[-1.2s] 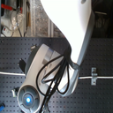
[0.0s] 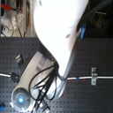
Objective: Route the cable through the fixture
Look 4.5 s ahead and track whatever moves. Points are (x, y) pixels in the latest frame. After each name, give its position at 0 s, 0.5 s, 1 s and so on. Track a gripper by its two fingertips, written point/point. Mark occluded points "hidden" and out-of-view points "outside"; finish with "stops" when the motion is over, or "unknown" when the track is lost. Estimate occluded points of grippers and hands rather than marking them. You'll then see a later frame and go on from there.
robot's right gripper: (37, 49)/(37, 48) (30, 51)/(30, 50) (26, 52)/(26, 50) (27, 53)/(27, 52) (23, 51)/(23, 50) (23, 50)/(23, 49) (22, 49)/(22, 48) (22, 50)/(22, 49) (22, 54)/(22, 53) (24, 54)/(24, 53)

